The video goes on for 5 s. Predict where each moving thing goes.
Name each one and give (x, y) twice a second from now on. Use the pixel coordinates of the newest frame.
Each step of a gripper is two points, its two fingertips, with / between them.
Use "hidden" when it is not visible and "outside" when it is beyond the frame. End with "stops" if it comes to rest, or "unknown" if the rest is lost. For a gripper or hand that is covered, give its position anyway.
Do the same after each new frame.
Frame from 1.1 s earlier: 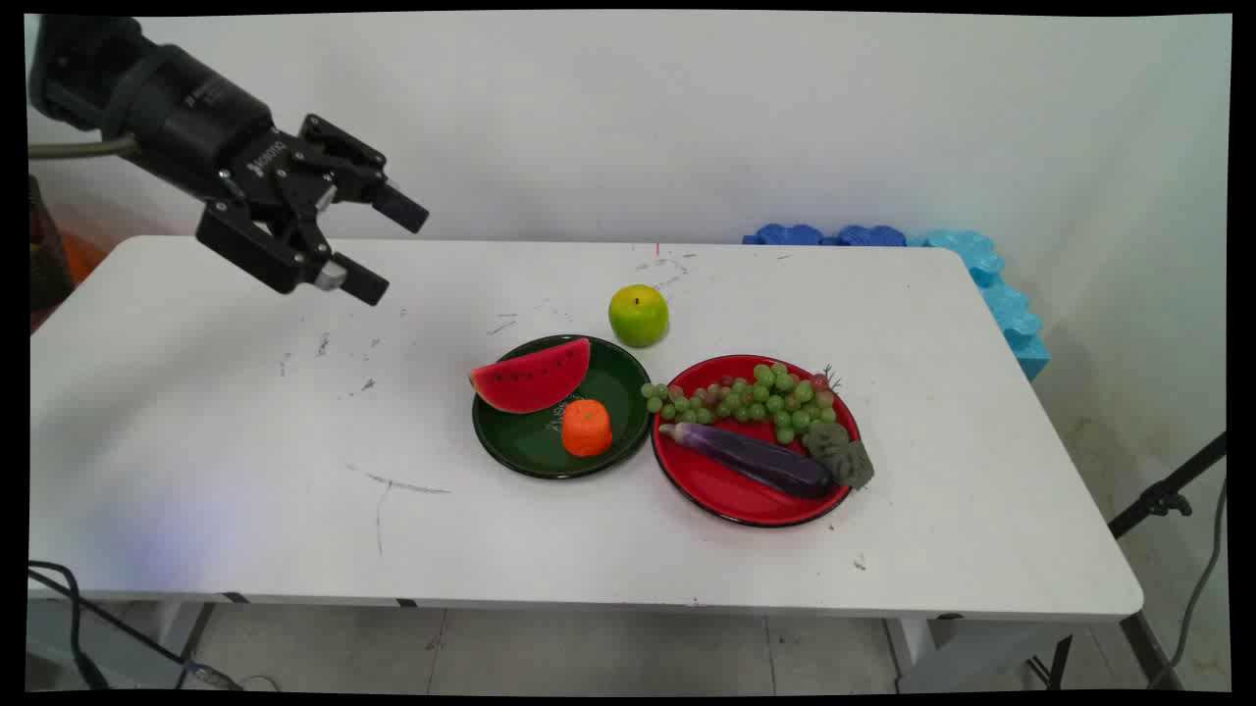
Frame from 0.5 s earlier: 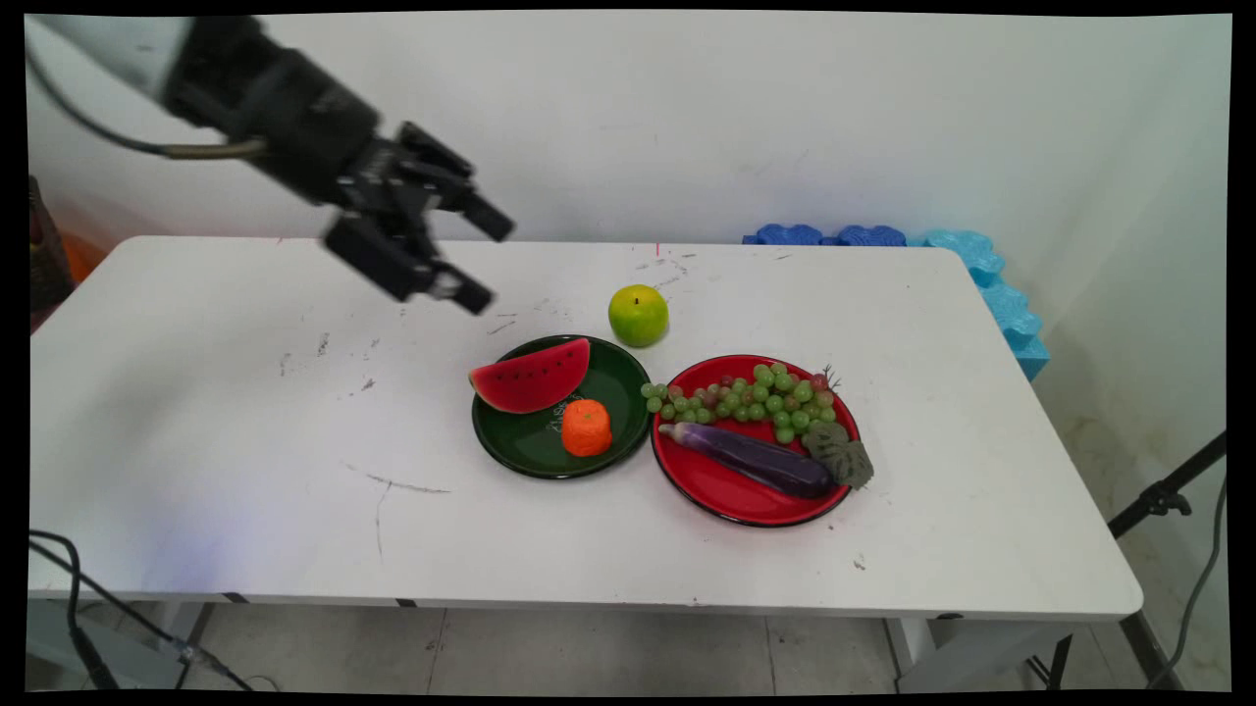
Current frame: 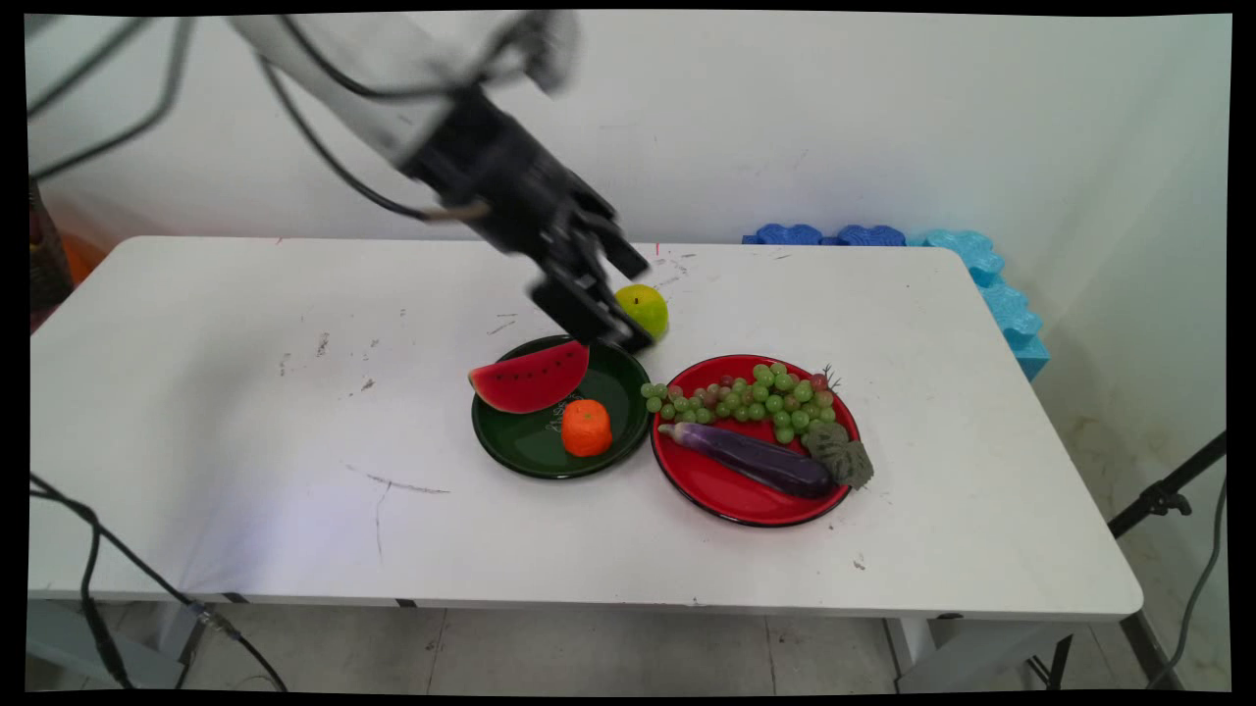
purple eggplant: (754, 459) (754, 459) (754, 459) (754, 460) (755, 464) (764, 449) (707, 456) (633, 470) (600, 526) (599, 543) (603, 551)
black robot gripper: (640, 271)/(640, 345) (706, 354)/(696, 431) (730, 394)/(713, 466) (743, 422)/(730, 486) (749, 444)/(739, 483) (758, 433)/(748, 468) (700, 441)/(688, 477) (625, 456)/(612, 491) (597, 513)/(585, 550) (600, 529)/(585, 569) (612, 526)/(587, 578)

